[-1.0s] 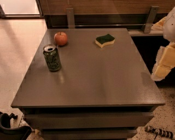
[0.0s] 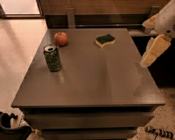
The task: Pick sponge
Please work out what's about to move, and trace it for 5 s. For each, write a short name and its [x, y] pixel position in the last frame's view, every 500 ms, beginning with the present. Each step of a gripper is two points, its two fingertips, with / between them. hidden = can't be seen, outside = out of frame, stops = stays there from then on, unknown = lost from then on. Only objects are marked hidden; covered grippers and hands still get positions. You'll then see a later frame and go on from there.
robot gripper: [143, 65]/[143, 25] [133, 62]/[135, 27] [123, 58]/[127, 29] [116, 55]/[124, 29] [115, 54]/[122, 29] [108, 50]/[117, 29] [106, 49]/[115, 30] [104, 48]/[112, 32] [103, 48]/[109, 34] [101, 46]/[106, 36] [101, 46]/[106, 36]

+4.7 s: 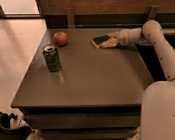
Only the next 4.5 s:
green and yellow sponge: [102, 41] [102, 41] [102, 41] [102, 41] [102, 41] [102, 39] [102, 32] [104, 30] [107, 28] [108, 27]
robot gripper: [101, 46]/[106, 36] [101, 46]/[106, 36] [101, 46]/[106, 36] [101, 46]/[106, 36] [101, 46]/[106, 36] [101, 43]/[106, 33] [100, 37]/[106, 26] [103, 35]/[109, 24] [105, 34]/[111, 22] [106, 33]/[113, 21]

